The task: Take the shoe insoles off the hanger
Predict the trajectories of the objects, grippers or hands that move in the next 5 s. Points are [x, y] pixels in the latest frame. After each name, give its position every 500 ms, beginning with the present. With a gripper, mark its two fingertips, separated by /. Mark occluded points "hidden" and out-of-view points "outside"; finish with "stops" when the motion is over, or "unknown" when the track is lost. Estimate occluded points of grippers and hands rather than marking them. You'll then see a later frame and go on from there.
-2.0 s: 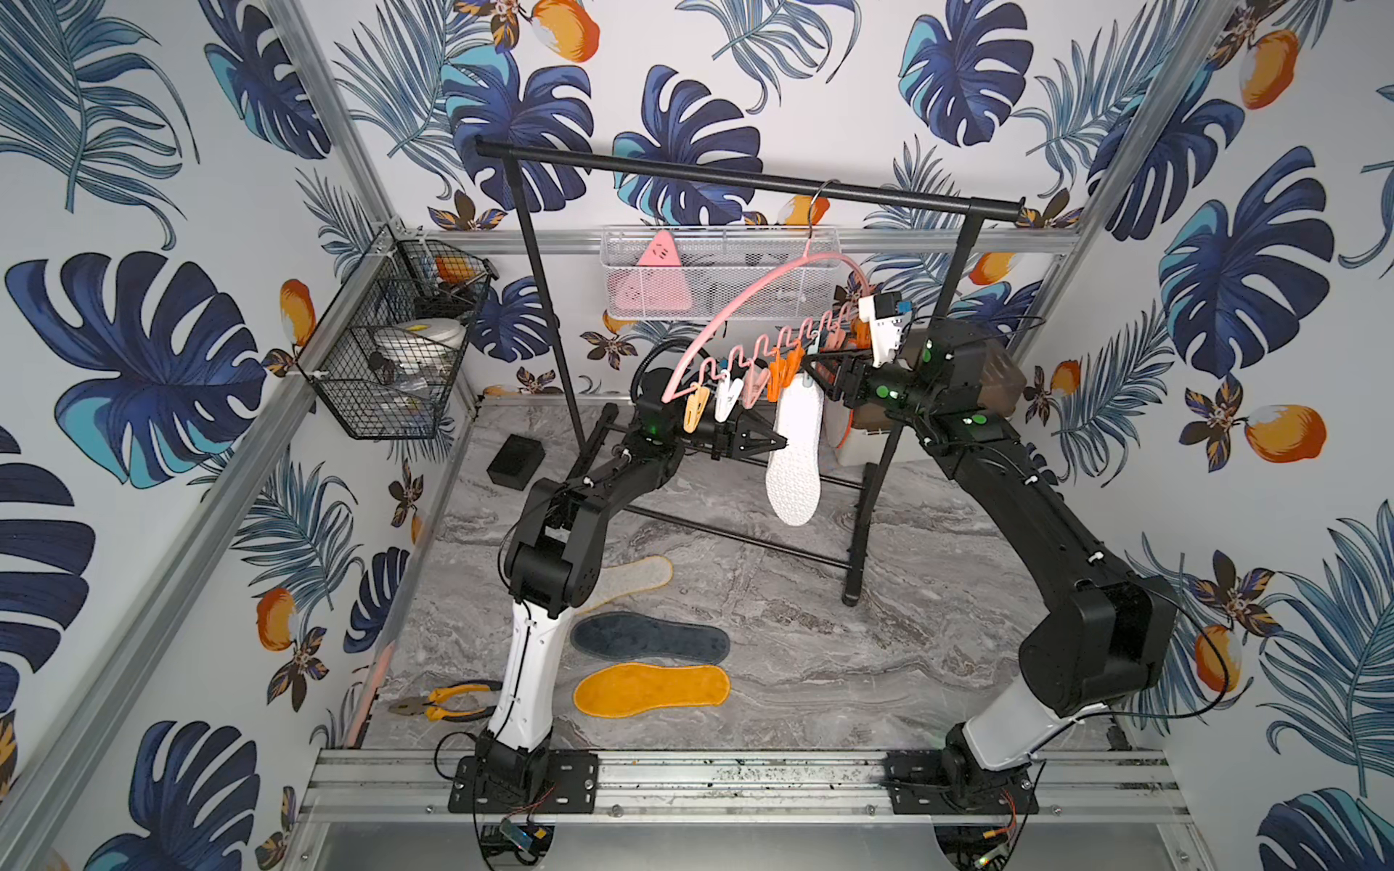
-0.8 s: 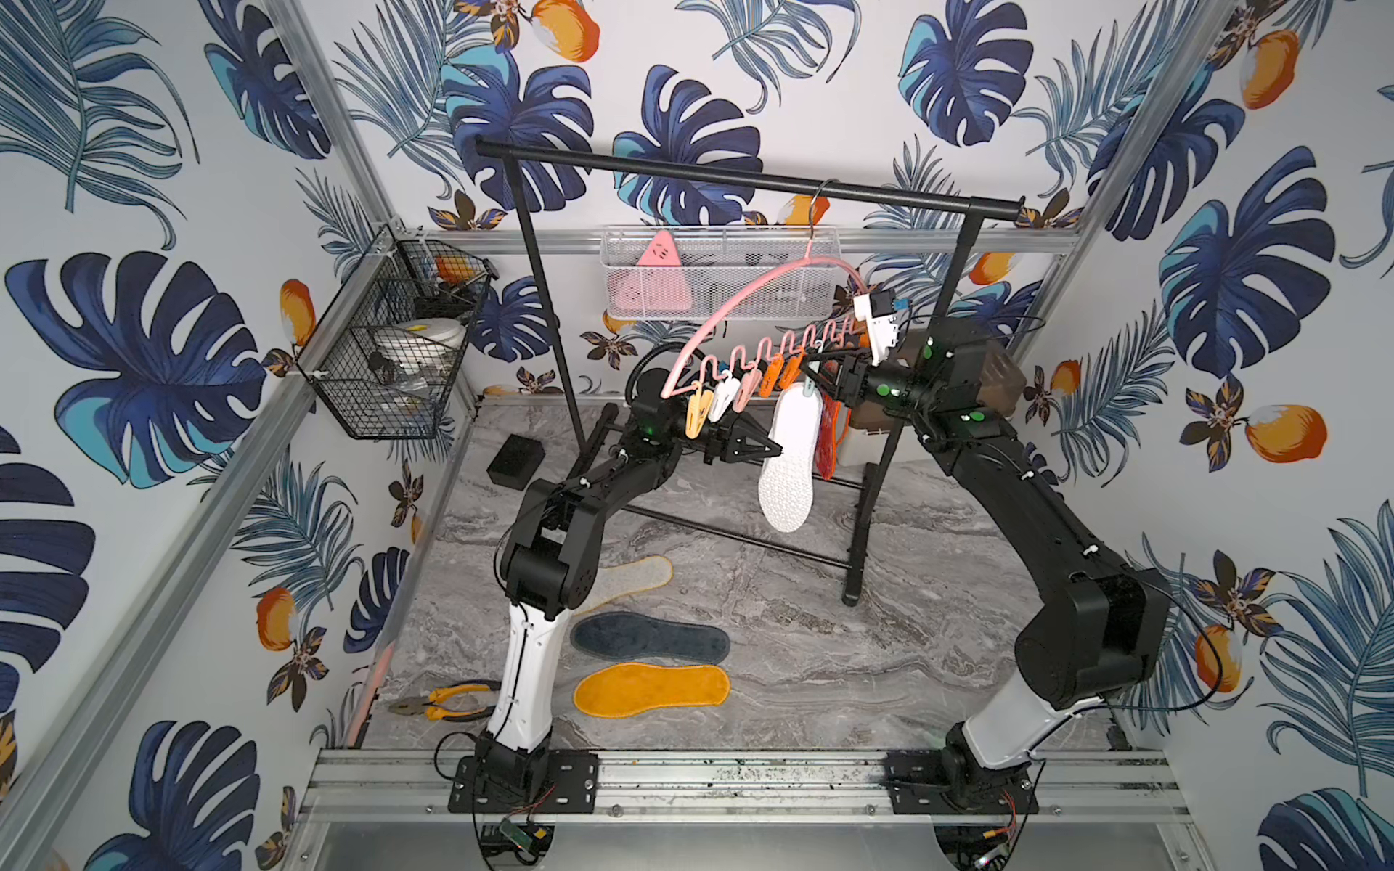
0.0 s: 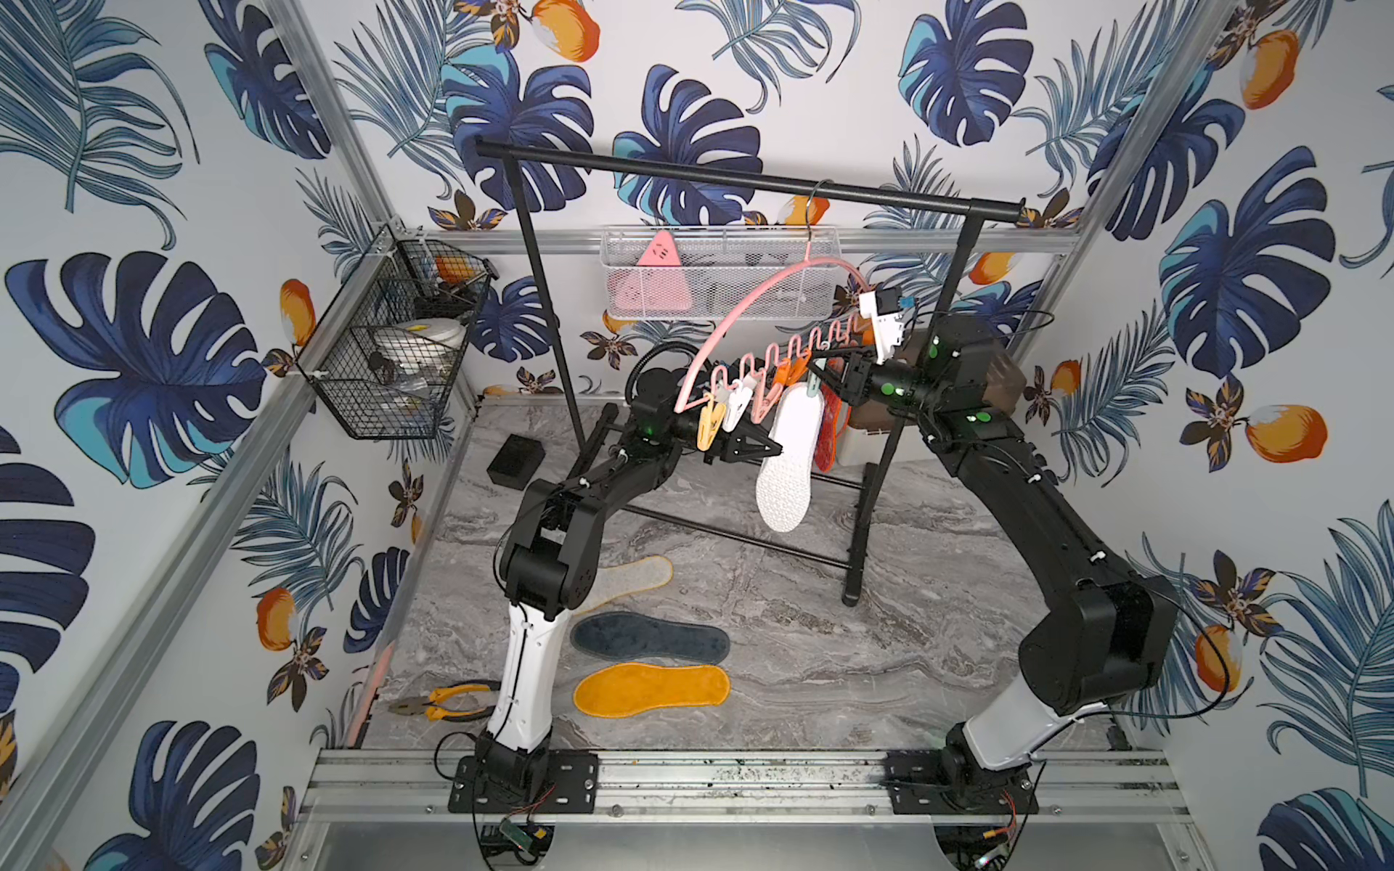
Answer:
white and light blue insole: [788, 459] [791, 466] [762, 463] [734, 460] [706, 457] [711, 507] [717, 557] [763, 592] [778, 610] stops
red patterned insole: [828, 414] [828, 414] [818, 408] [809, 402] [799, 396] [776, 394] [754, 392] [749, 393] [758, 388] [775, 390] [799, 392]
gray insole with orange edge: [845, 403] [852, 405] [839, 396] [827, 386] [815, 377] [774, 378] [734, 379] [725, 377] [747, 375] [764, 370] [812, 379]
pink clip hanger: [778, 333] [778, 333] [781, 336] [785, 339] [788, 342] [810, 341] [832, 340] [831, 340] [830, 342] [806, 342] [793, 340]
robot's left gripper: [780, 446]/[779, 449] [781, 456]/[780, 459] [734, 438]/[734, 441] [700, 430]/[700, 432] [692, 454]/[693, 456] [683, 485]/[685, 488] [715, 555]/[716, 559] [772, 608]/[773, 611] [776, 600]/[776, 604] [782, 604]/[779, 619] [785, 606]/[780, 627]
robot's right gripper: [805, 357]/[811, 355] [810, 354]/[817, 352] [809, 360]/[824, 356] [817, 375]/[833, 371] [838, 394]/[856, 385] [852, 435]/[893, 423] [885, 466]/[937, 481] [927, 494]/[978, 527] [953, 500]/[1005, 535] [939, 501]/[990, 533] [928, 509]/[981, 538]

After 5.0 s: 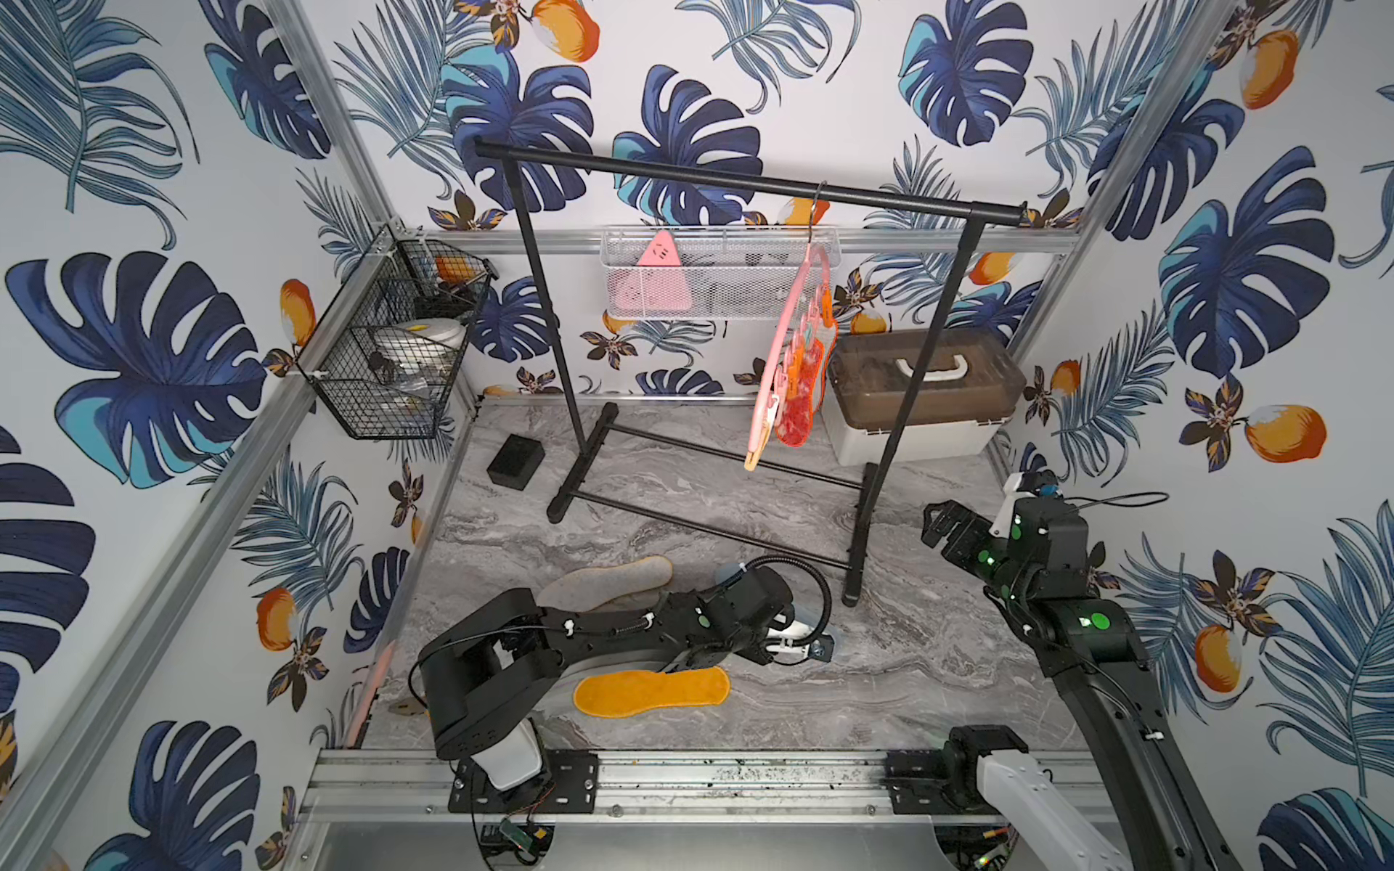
red patterned insole: [799, 392] [815, 398] [832, 405] [830, 407] [829, 404] [823, 400] [821, 409] [823, 394] [826, 414] [830, 396] [813, 402]
gray insole with orange edge: [812, 379] [839, 383] [865, 392] [869, 398] [861, 397] [865, 400] [852, 394] [852, 385] [865, 409] [860, 385] [842, 388]
pink clip hanger: [793, 340] [775, 331] [767, 322] [769, 322] [768, 320] [764, 320] [760, 320] [760, 318] [762, 324] stops
robot's left gripper: [785, 606]/[780, 627] [767, 587]/[764, 617] [769, 514]/[778, 573] [709, 349]/[759, 412] [662, 312]/[718, 350] [659, 319]/[707, 356] [664, 347]/[703, 389] [670, 354]/[709, 393] [667, 355]/[703, 405] [659, 309]/[707, 360] [656, 300]/[711, 332]
robot's right gripper: [928, 509]/[981, 538] [898, 513]/[948, 535] [888, 513]/[935, 532] stops

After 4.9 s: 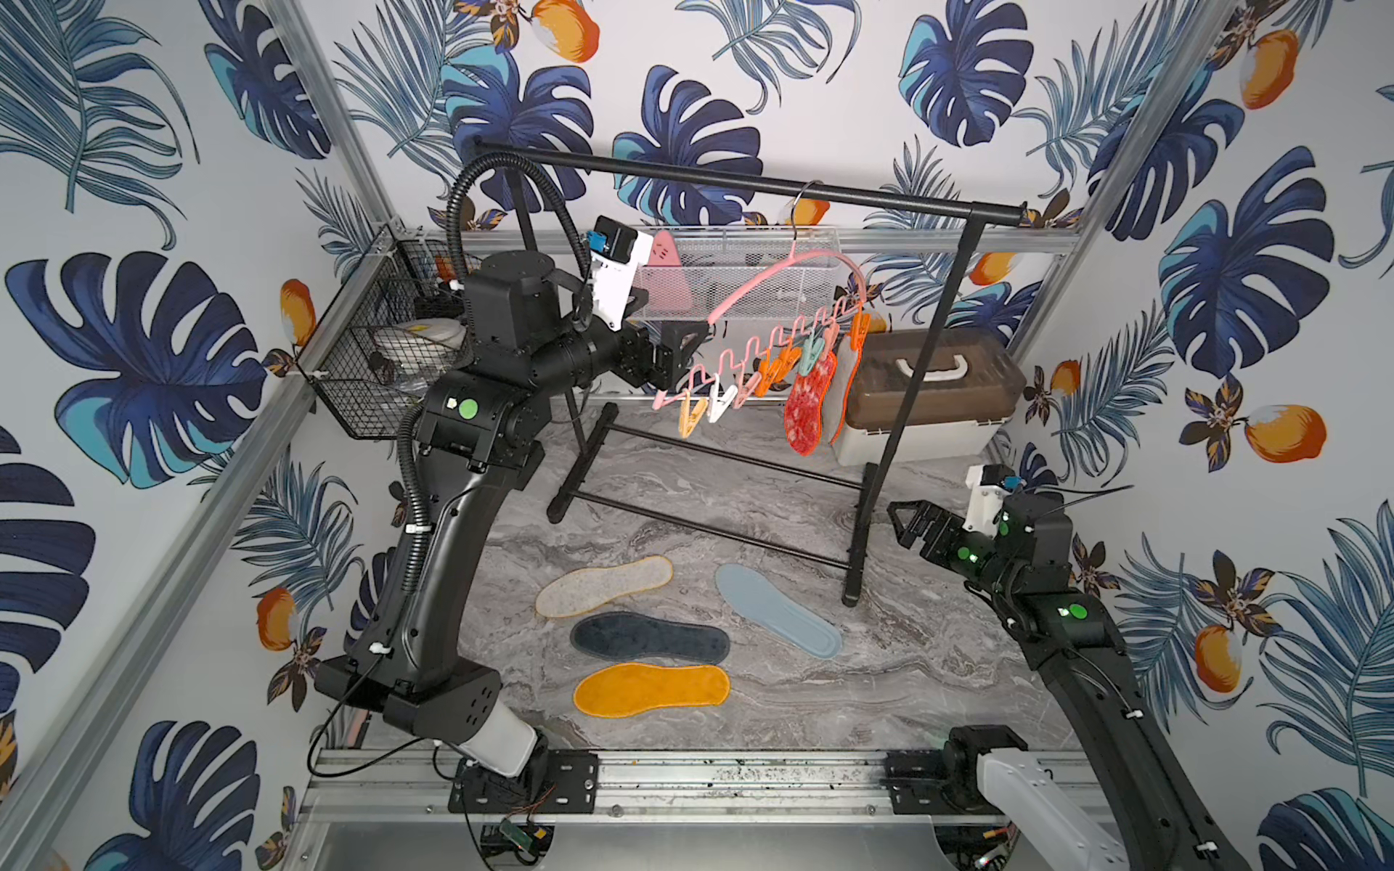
red patterned insole: [810, 403] [821, 398] [825, 404] [775, 379] [768, 383] [770, 386] [771, 387] [740, 364] [748, 377] stops
gray insole with orange edge: [841, 388] [845, 388] [856, 397] [804, 369] [785, 370] [784, 371] [784, 369] [780, 366] [770, 362] [778, 367] [787, 369]
pink clip hanger: [764, 329] [769, 324] [767, 321] [730, 304] [704, 295] [696, 294] [692, 294] [677, 290] stops
robot's left gripper: [648, 295]/[705, 327] [676, 329]/[717, 358] [678, 328]/[690, 335] [648, 312]/[655, 316] [618, 301]/[625, 305] [572, 292]/[637, 319] [558, 344]/[621, 373] [581, 423]/[631, 466] [605, 534]/[638, 576] [621, 531]/[656, 564] [626, 486]/[667, 510]
robot's right gripper: [891, 506]/[935, 527] [891, 507]/[936, 528] [891, 508]/[936, 528] [888, 509]/[932, 530] [884, 507]/[927, 528] [865, 509]/[898, 515] [837, 515]/[870, 505] [786, 516]/[825, 496] [776, 485]/[820, 470] [748, 445]/[794, 430] [748, 395]/[794, 384]

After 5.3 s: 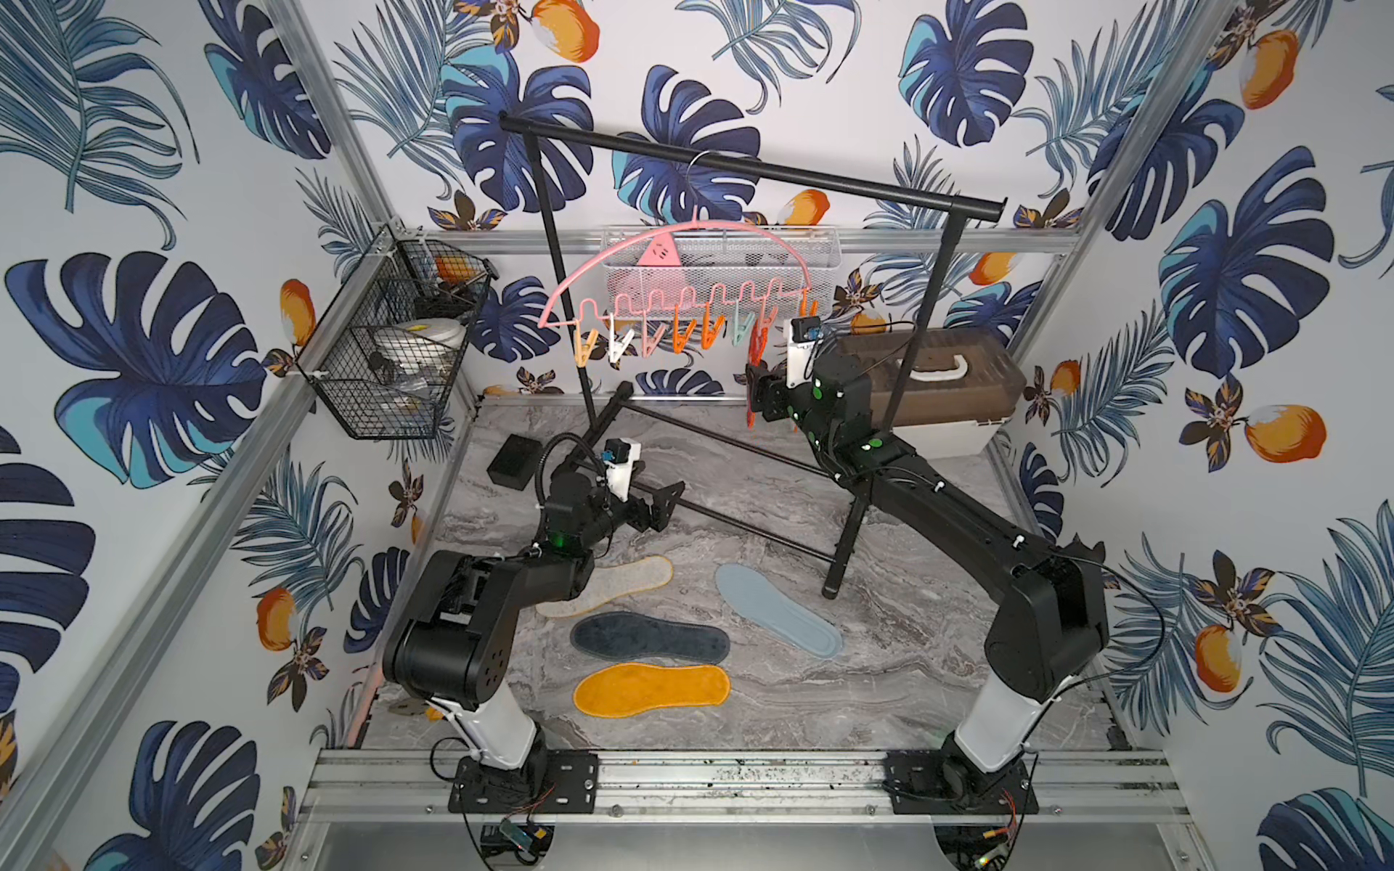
red patterned insole: [754, 377] [756, 388] [753, 382] [750, 376] [749, 376] [751, 389] [754, 403] [754, 409] stops
gray insole with orange edge: [795, 368] [797, 375] [793, 373] [789, 371] [801, 371] [826, 381] [826, 389] [831, 391] [834, 392] [826, 395] [811, 388]
pink clip hanger: [675, 287] [673, 287] [674, 287] [675, 287] [682, 288] [704, 287] [700, 292] [697, 291] [695, 290] [696, 294] [683, 290]
robot's left gripper: [645, 465]/[683, 486] [682, 434]/[717, 457] [692, 407]/[726, 432] [692, 399]/[726, 425] [682, 385]/[715, 411] [691, 388]/[719, 413] [714, 388]/[736, 418] [737, 396]/[750, 420] [743, 408]/[747, 417] stops
robot's right gripper: [749, 366]/[791, 360] [753, 347]/[786, 344] [752, 352]/[777, 351] [748, 353]/[763, 353] [755, 350]/[758, 349] [764, 359]/[766, 359] [764, 374]/[767, 374] [762, 379]/[764, 378] [760, 384]/[763, 383] [758, 385]/[779, 377] [763, 363]/[795, 361]

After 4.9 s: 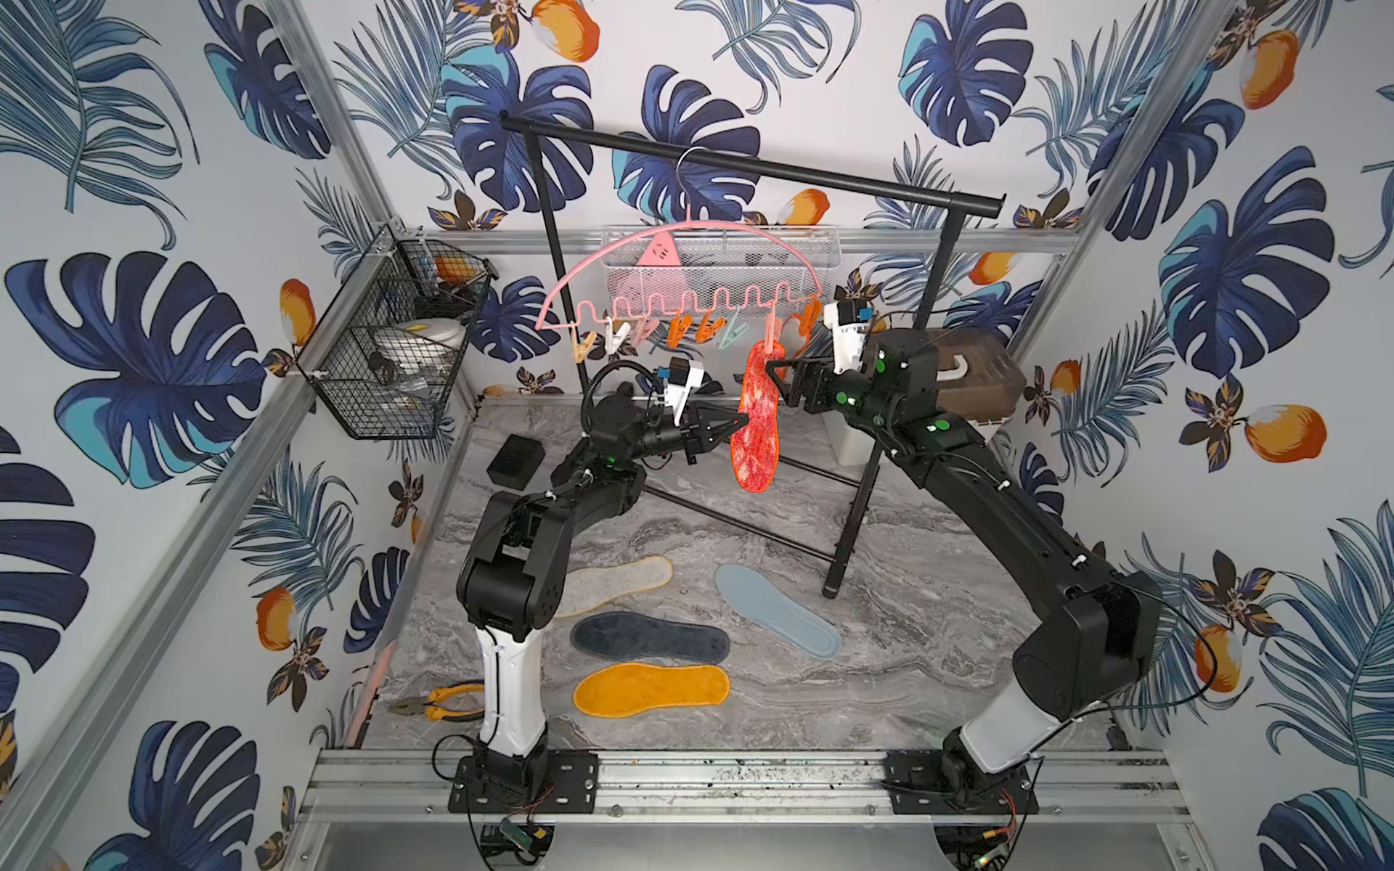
red patterned insole: [758, 418] [758, 422] [760, 422] [763, 425] [764, 429] [760, 444] [751, 465] [738, 483] [715, 523] [690, 577] [689, 615]
gray insole with orange edge: [808, 385] [821, 401] [832, 401] [823, 401] [830, 400] [820, 395] [817, 388] [808, 370] [800, 362] stops
robot's left gripper: [746, 416]/[746, 418] [747, 420]/[748, 421] [747, 420]/[748, 421] [751, 424]/[751, 426] [751, 426]/[751, 428] [747, 446]/[748, 448] [737, 471]/[737, 473] [725, 480]/[726, 482] [705, 519]/[705, 522] [681, 571]/[681, 574] [678, 610]/[678, 613]
robot's right gripper: [766, 366]/[799, 362] [765, 344]/[791, 350] [767, 333]/[788, 340] [771, 330]/[784, 335] [776, 333]/[783, 335] [779, 332]/[786, 335] [779, 334]/[791, 339] [784, 345]/[800, 352] [786, 380]/[801, 382] [772, 502]/[793, 477] [744, 606]/[752, 569]

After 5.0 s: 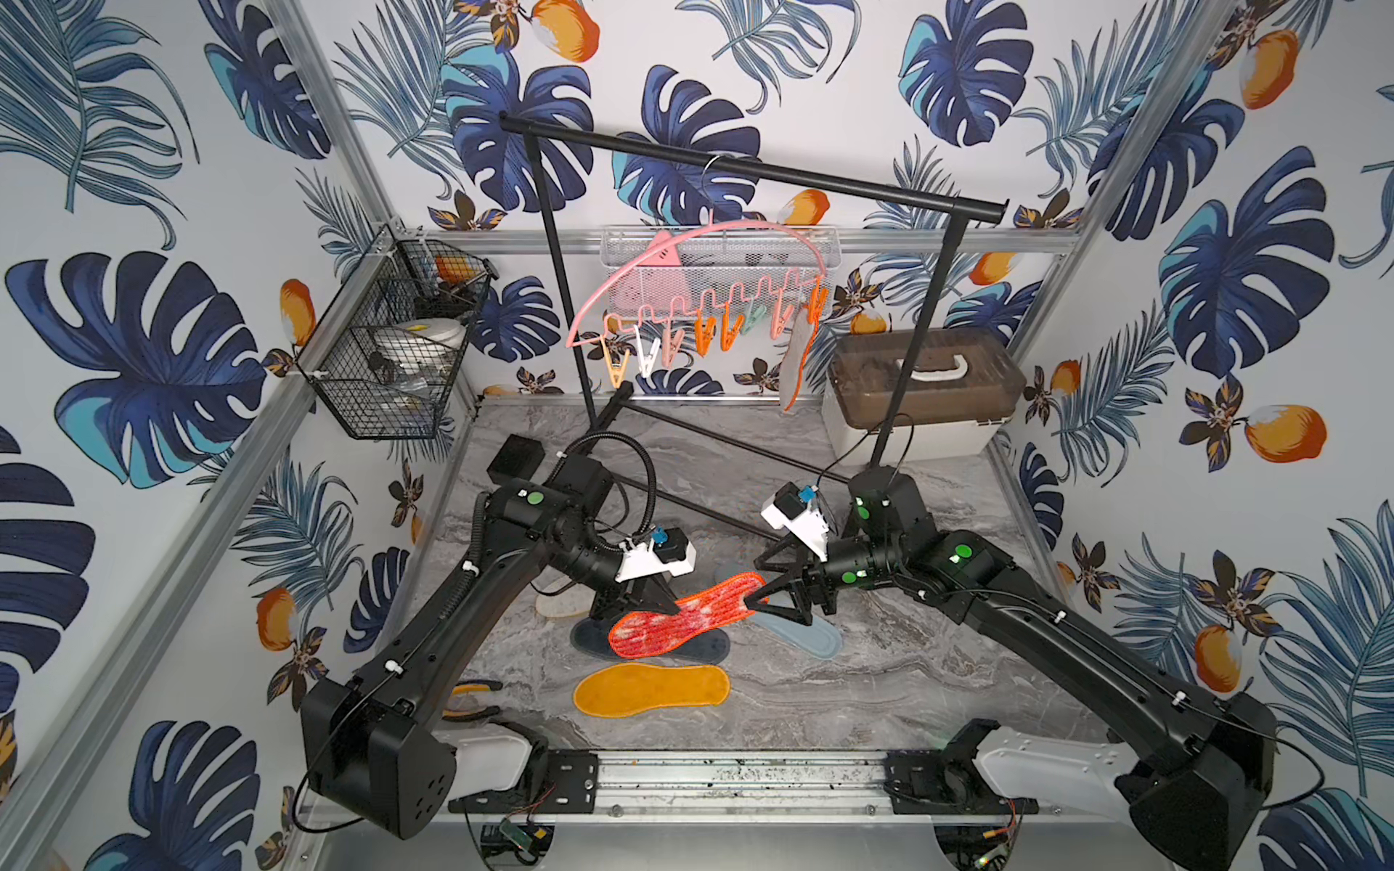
red patterned insole: [688, 614] [697, 625] [732, 599] [815, 568] [871, 568] [902, 578] [917, 585] stops
robot's left gripper: [678, 608]/[677, 611] [683, 616]/[682, 620] [691, 584]/[690, 610] [675, 569]/[681, 605] [673, 567]/[678, 604] [676, 571]/[681, 607] [673, 580]/[678, 616] [650, 610]/[656, 647] [628, 612]/[638, 648] stops
robot's right gripper: [746, 602]/[755, 566] [734, 610]/[734, 608] [774, 578]/[775, 577] [829, 565]/[830, 566] [910, 561]/[912, 563] [956, 597]/[958, 600] [947, 599]/[960, 634] [970, 602]/[1000, 658] [893, 542]/[936, 570] [773, 561]/[826, 553] [732, 494]/[785, 474]

